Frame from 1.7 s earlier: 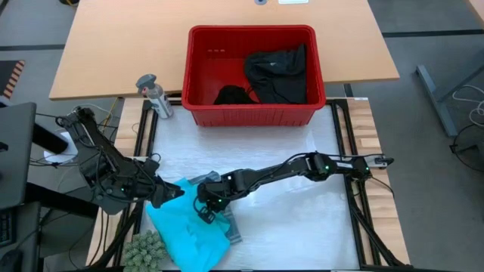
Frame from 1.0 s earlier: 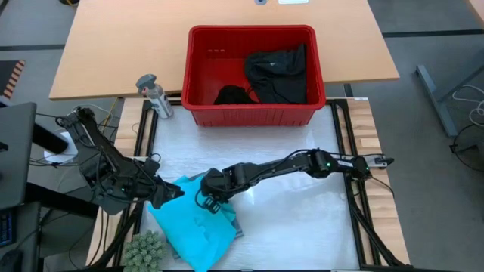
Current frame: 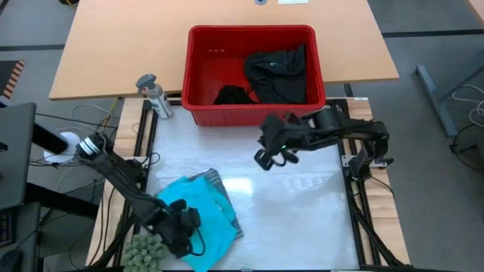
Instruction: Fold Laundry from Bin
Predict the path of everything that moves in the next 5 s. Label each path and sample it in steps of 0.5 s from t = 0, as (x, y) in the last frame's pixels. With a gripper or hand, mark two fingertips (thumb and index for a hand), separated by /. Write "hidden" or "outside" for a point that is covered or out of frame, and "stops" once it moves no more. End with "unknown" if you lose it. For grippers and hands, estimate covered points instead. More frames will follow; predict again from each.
turquoise shorts: (194, 222) (188, 218) (184, 215) stops
left gripper: (186, 249)/(193, 234) (178, 247)/(186, 231) (171, 243)/(180, 227) (180, 112)/(181, 106) (200, 74)/(204, 66) (240, 57)/(247, 49) (253, 70)/(259, 62) (253, 75)/(259, 67) (254, 80)/(259, 73) (255, 90)/(262, 82) (255, 87)/(262, 79)
right gripper: (259, 142)/(260, 128) (265, 140)/(268, 128) (274, 135)/(279, 123) (303, 80)/(305, 69) (290, 53)/(290, 47) (290, 54)/(291, 47) (292, 57)/(292, 50) (294, 59)/(293, 52) stops
hand on the left: outside outside outside outside outside (230, 251)/(218, 237) (250, 225)/(236, 212) (249, 226)/(235, 212) (247, 226)/(234, 212) (240, 240)/(233, 225) (240, 240)/(232, 224)

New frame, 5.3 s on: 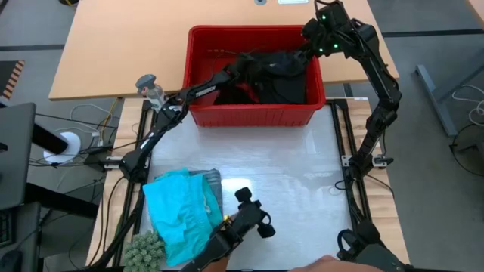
dark shorts with white logo: (278, 77) (278, 77) (277, 77) (271, 79) (269, 79) (269, 79) (268, 78) (268, 77) (265, 71) (259, 59) (238, 115)
left gripper: (254, 82)/(260, 75) (254, 76)/(259, 69) (257, 73)/(262, 67) (255, 70)/(261, 64) (253, 71)/(259, 65) (251, 77)/(256, 73) (254, 73)/(258, 69) (258, 65)/(261, 62) (259, 47)/(261, 45) (255, 15)/(256, 12) (234, 85)/(236, 82)
right gripper: (296, 59)/(294, 52) (296, 57)/(296, 51) (314, 56)/(313, 48) (302, 57)/(300, 49) (299, 50)/(297, 44) (315, 46)/(312, 35) (318, 45)/(315, 32) (318, 44)/(315, 32) (317, 43)/(314, 30) (317, 42)/(314, 29) (318, 44)/(316, 26)
hand on the left: (238, 234)/(231, 218) (242, 219)/(231, 199) (241, 217)/(230, 198) (239, 214)/(226, 196) (237, 215)/(224, 195) (238, 218)/(226, 198) (241, 219)/(231, 200) (245, 219)/(236, 202) (247, 219)/(240, 202) outside outside
hand on the right: outside outside (359, 213)/(378, 202) (336, 215)/(354, 202) (344, 217)/(363, 205) (363, 238)/(379, 226) (367, 243)/(382, 231) (367, 242)/(381, 230) (366, 241)/(380, 230) (363, 240)/(378, 230) outside

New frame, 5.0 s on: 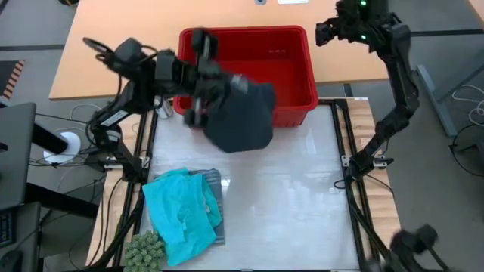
dark shorts with white logo: (238, 115) (229, 201) (258, 200) (268, 181) (268, 180) (263, 188) (263, 189) stops
left gripper: (234, 85)/(236, 82) (225, 172)/(227, 169) (276, 113)/(276, 110) (267, 149)/(268, 146) (243, 187)/(245, 184) (226, 215)/(234, 208) (236, 199)/(246, 192) (239, 180)/(251, 174) (240, 180)/(252, 174) (240, 179)/(244, 177) (237, 181)/(240, 178)
right gripper: (318, 44)/(316, 26) (318, 40)/(328, 32) (314, 56)/(322, 47) (324, 74)/(331, 64) (322, 92)/(328, 81) (312, 140)/(312, 129) (305, 170)/(303, 157) (305, 180)/(304, 165) (309, 183)/(306, 166) (307, 181)/(306, 167) (305, 171)/(305, 162)

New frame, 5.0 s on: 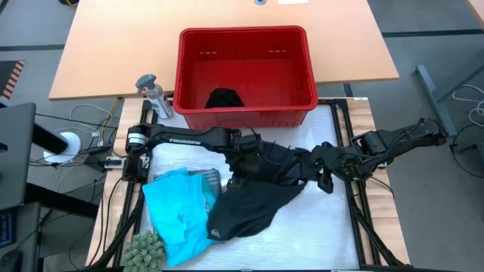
dark shorts with white logo: (259, 190) (246, 190) (228, 184) stops
left gripper: (237, 181)/(240, 178) (218, 178)/(220, 176) (209, 166)/(209, 163) stops
right gripper: (305, 171)/(305, 162) (310, 171)/(314, 157) (295, 179)/(297, 171) (278, 176)/(279, 168) (261, 172)/(261, 164) (253, 163)/(253, 156) (263, 163)/(264, 156) (270, 181)/(269, 170) (261, 177)/(261, 166) (253, 167)/(254, 157) (242, 163)/(241, 154)

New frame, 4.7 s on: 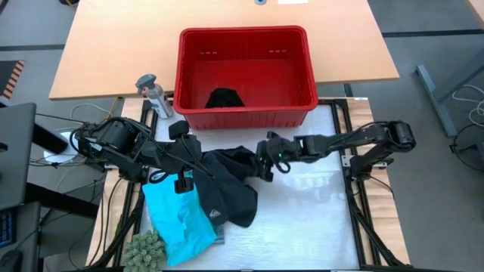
dark shorts with white logo: (228, 184) (227, 185) (226, 185) (227, 183) (227, 182) (227, 182) (231, 178) (253, 161) (264, 134) (275, 108) (265, 151)
left gripper: (209, 167)/(210, 164) (210, 167)/(211, 164) (210, 167)/(211, 164) (210, 167)/(210, 164) (209, 167)/(210, 164) (209, 167)/(210, 164) (212, 165)/(213, 162) (218, 156)/(218, 153) (222, 125)/(222, 122) (225, 94)/(225, 91) (212, 157)/(213, 154)
right gripper: (251, 163)/(251, 154) (235, 162)/(235, 154) (227, 161)/(227, 155) (243, 147)/(241, 140) (254, 150)/(257, 141) (253, 154)/(252, 150) (262, 141)/(261, 138) (306, 118)/(306, 115) (327, 104)/(327, 101) (348, 90)/(348, 87) (334, 138)/(333, 135)

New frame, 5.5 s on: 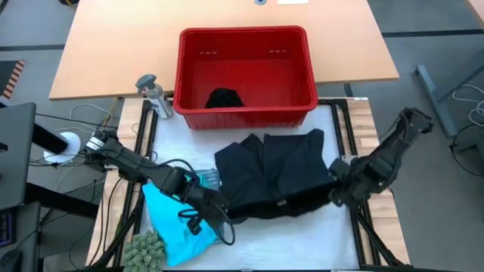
dark shorts with white logo: (275, 175) (274, 191) (274, 192) (274, 192) (273, 191) (272, 191) (272, 191) (272, 191) (272, 190) (272, 186) (270, 184)
left gripper: (232, 211)/(234, 208) (234, 227)/(235, 224) (237, 237)/(240, 230) (238, 253)/(242, 243) (242, 253)/(245, 241) (245, 252)/(247, 239) (245, 252)/(247, 239) (245, 252)/(247, 239) (244, 252)/(246, 239) (243, 254)/(243, 238) (247, 249)/(244, 235)
right gripper: (327, 186)/(327, 183) (331, 207)/(332, 204) (333, 211)/(334, 208) (335, 218)/(337, 215) (331, 217)/(333, 214) (330, 216)/(332, 214) (330, 216)/(332, 213) (329, 215)/(331, 213) (326, 212)/(328, 210) (319, 203)/(322, 201) (312, 199)/(321, 187)

